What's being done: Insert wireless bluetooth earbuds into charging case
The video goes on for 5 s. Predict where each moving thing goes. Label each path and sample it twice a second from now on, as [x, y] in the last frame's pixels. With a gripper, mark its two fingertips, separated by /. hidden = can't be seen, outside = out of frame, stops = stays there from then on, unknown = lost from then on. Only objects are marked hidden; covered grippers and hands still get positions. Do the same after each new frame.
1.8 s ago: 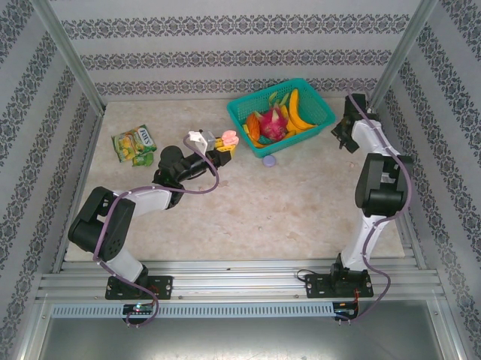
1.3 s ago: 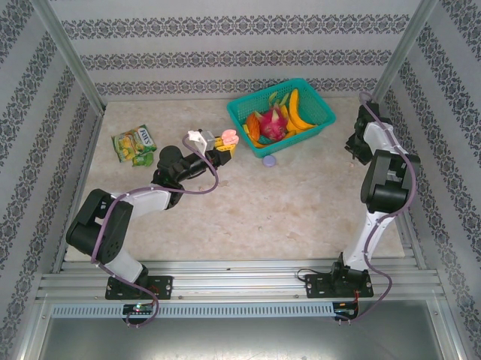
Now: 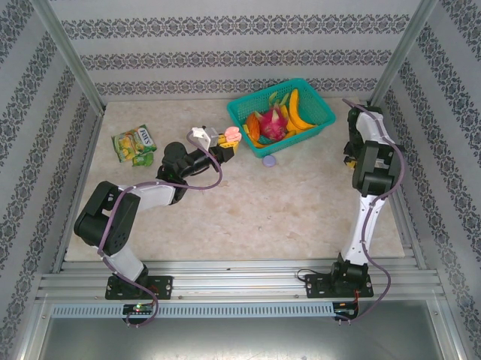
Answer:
robot's right gripper: [357, 168]/[368, 170] [362, 161]/[375, 165] [364, 163]/[376, 165] [367, 157]/[379, 160] [360, 163]/[371, 166] [354, 164]/[365, 166] [348, 172]/[359, 175] [346, 173]/[356, 176] [352, 171]/[360, 174] [353, 171]/[357, 173] [353, 174]/[354, 175]

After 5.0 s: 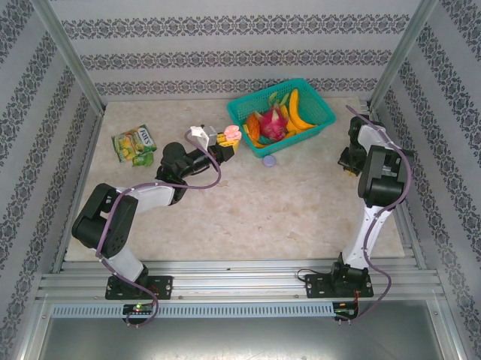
pink earbud charging case: [232, 133] [232, 133] [226, 132] [212, 137] [201, 141] [192, 142] [182, 141] stops
robot's left gripper: [235, 136]/[238, 140] [234, 136]/[237, 139] [230, 133]/[233, 137] [212, 138]/[216, 141] [202, 144]/[207, 147] [194, 143]/[199, 146] [183, 144]/[188, 146] stops
robot's right gripper: [352, 174]/[354, 175] [336, 173]/[337, 173] [292, 182]/[293, 182] [250, 198]/[252, 198] [240, 200]/[250, 200] [240, 194]/[254, 194] [238, 195]/[251, 196] [240, 197]/[251, 197] stops

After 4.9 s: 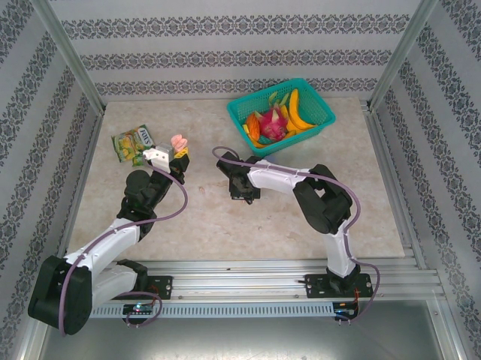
pink earbud charging case: [179, 143] [183, 146] [194, 153] [213, 166] [234, 172] [244, 165] [247, 162] stops
robot's left gripper: [180, 146]/[186, 147] [183, 147]/[188, 149] [195, 155]/[199, 158] [216, 170]/[219, 172] [236, 176]/[238, 179] [248, 167]/[250, 170] [249, 164]/[251, 168] stops
robot's right gripper: [243, 195]/[248, 195] [249, 193]/[253, 194] [253, 179]/[258, 180] [258, 164]/[263, 166] [256, 162]/[261, 163] [254, 152]/[259, 153] [252, 150]/[257, 152] [252, 151]/[257, 153] stops

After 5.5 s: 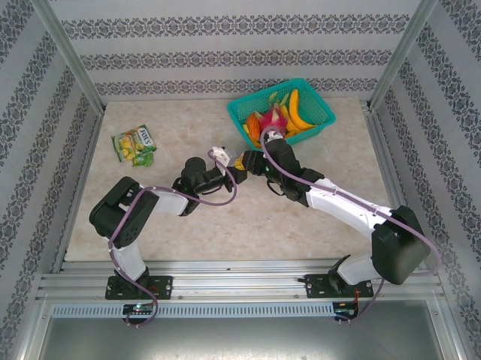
pink earbud charging case: [246, 159] [226, 146] [204, 133] [180, 124] [168, 121] [164, 121] [163, 121] [164, 123] [168, 124] [176, 130] [182, 135]
robot's left gripper: [249, 162]/[251, 166] [245, 156]/[248, 160] [203, 132]/[207, 135] [179, 126]/[184, 128] [169, 123]/[174, 125] [167, 123]/[172, 125] [165, 124]/[170, 125] [166, 125]/[170, 126] [168, 127]/[173, 128] [179, 134]/[183, 136] [186, 138]/[190, 140]
robot's right gripper: [246, 156]/[256, 157] [253, 148]/[266, 152] [239, 169]/[254, 171] [202, 186]/[215, 182] [195, 190]/[205, 185] [198, 188]/[206, 184] [198, 188]/[204, 185] [200, 188]/[203, 186] [224, 186]/[227, 185] [253, 189]/[256, 189] [257, 191]/[267, 190]

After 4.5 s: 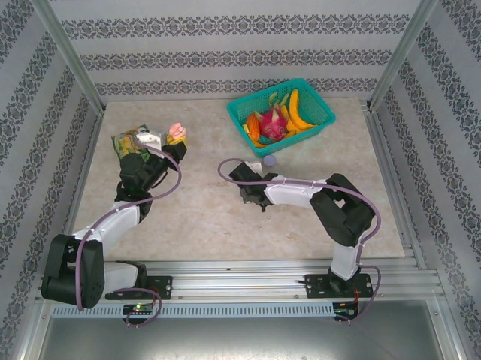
pink earbud charging case: [177, 131] [182, 135] [186, 137] stops
robot's left gripper: [180, 134]/[184, 136] [186, 139]/[191, 140] [189, 141]/[193, 143] stops
robot's right gripper: [254, 190]/[257, 190] [257, 190]/[268, 190] [257, 196]/[271, 196] [251, 200]/[265, 201] [243, 208]/[256, 208] [259, 199]/[271, 207] [254, 202]/[262, 211] [251, 201]/[258, 209] [253, 202]/[259, 208] [254, 203]/[258, 207] [254, 197]/[258, 200]

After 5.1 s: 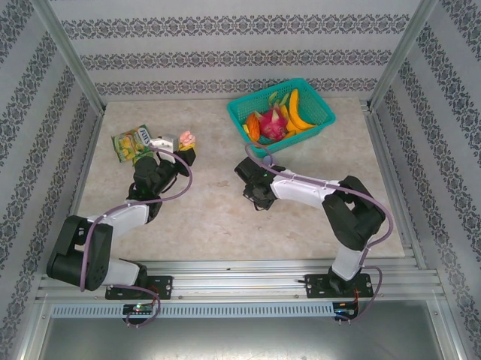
pink earbud charging case: [187, 139] [206, 157] [229, 171] [245, 167] [252, 165] [253, 164] stops
robot's left gripper: [189, 142]/[194, 143] [207, 158]/[211, 160] [230, 174]/[233, 177] [248, 172]/[250, 175] [254, 167]/[256, 171] stops
robot's right gripper: [255, 196]/[259, 198] [267, 178]/[272, 180] [277, 158]/[282, 159] [269, 151]/[274, 152] [256, 152]/[261, 152] [251, 155]/[256, 154] [256, 155]/[261, 154] [258, 158]/[263, 157] [257, 159]/[262, 158] [258, 158]/[263, 157] [260, 156]/[265, 155]

